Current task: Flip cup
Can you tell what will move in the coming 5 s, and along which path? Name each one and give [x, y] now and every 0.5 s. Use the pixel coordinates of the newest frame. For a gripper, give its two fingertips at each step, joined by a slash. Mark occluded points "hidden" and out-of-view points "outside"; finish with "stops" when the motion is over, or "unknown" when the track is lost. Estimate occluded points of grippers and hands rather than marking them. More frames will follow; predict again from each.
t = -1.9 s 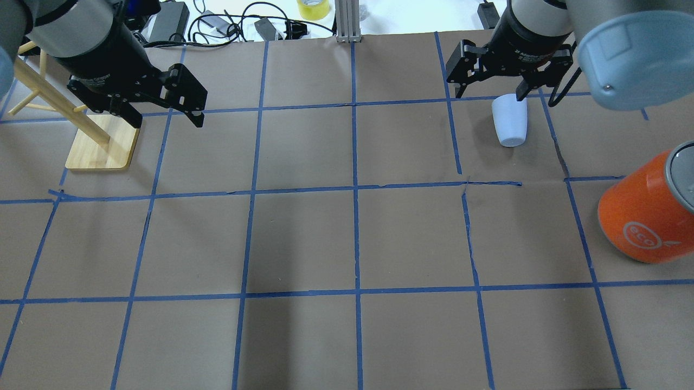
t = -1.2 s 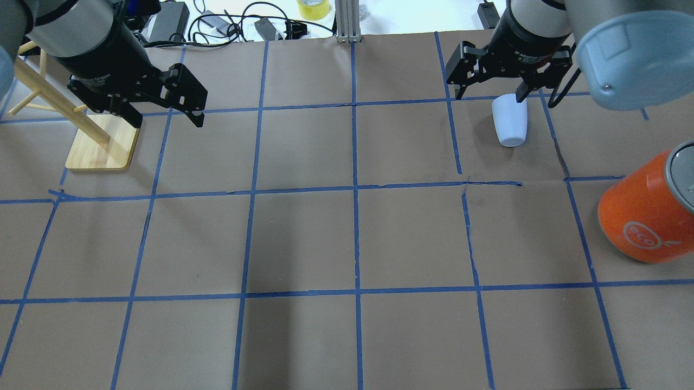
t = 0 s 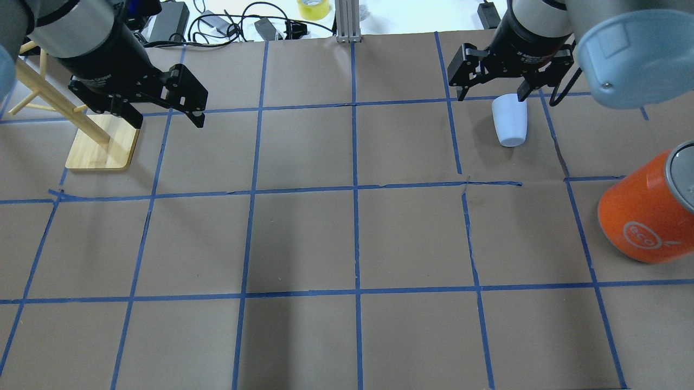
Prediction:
pale blue cup: [510, 120] [510, 120] [510, 120] [510, 120] [507, 120] [502, 118] [447, 116] [362, 132] [320, 148] [320, 164] [320, 168]
robot's right gripper: [462, 95]/[517, 96] [492, 89]/[544, 91] [511, 92]/[555, 97] [495, 113]/[533, 118] [490, 122]/[525, 126] [488, 125]/[517, 127] [434, 126]/[462, 119] [354, 149]/[373, 127] [322, 164]/[330, 136] [321, 180]/[327, 153] [323, 188]/[329, 161]

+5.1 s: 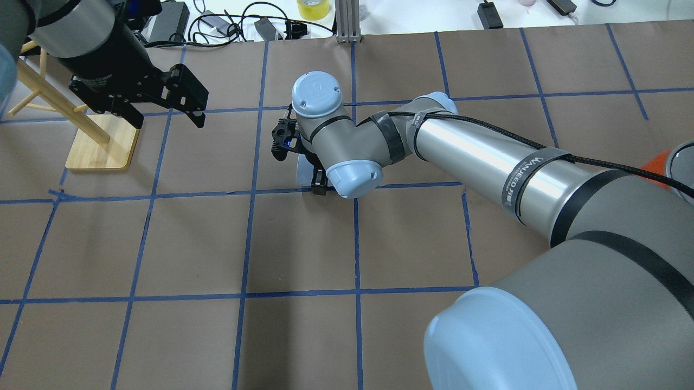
robot's left gripper: [144, 124]/[200, 122] [145, 124]/[200, 122] [153, 121]/[208, 118] [181, 110]/[230, 101] [221, 119]/[257, 100] [265, 132]/[288, 111] [287, 145]/[303, 124] [291, 154]/[306, 137] [305, 160]/[318, 144] [311, 164]/[327, 144] [319, 154]/[325, 146]
robot's right gripper: [324, 188]/[330, 161] [332, 193]/[340, 159] [375, 161]/[390, 124] [438, 109]/[472, 76] [495, 76]/[545, 53] [502, 72]/[561, 63] [492, 87]/[552, 86] [484, 86]/[544, 88] stops

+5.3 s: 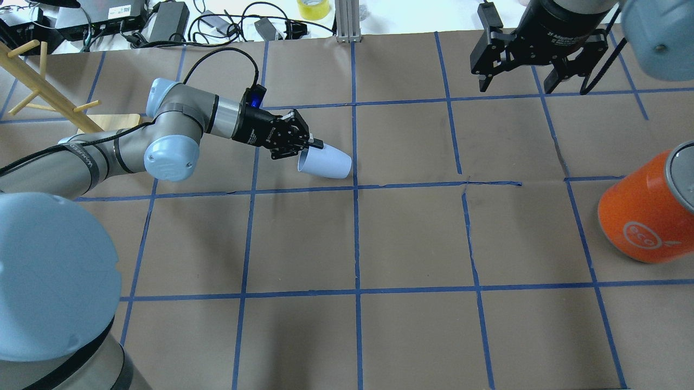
pale blue cup: [324, 161] [272, 144] [219, 127] [182, 116] [189, 119] [196, 122] [197, 122] stops
robot's left gripper: [321, 146]/[322, 145] [305, 129]/[307, 128] [251, 108]/[252, 107] [183, 108]/[184, 108] [181, 120]/[183, 120] [206, 118]/[208, 119] [209, 116]/[210, 116] [209, 119]/[211, 120] [198, 117]/[220, 122] [181, 105]/[217, 112] [188, 110]/[234, 114]

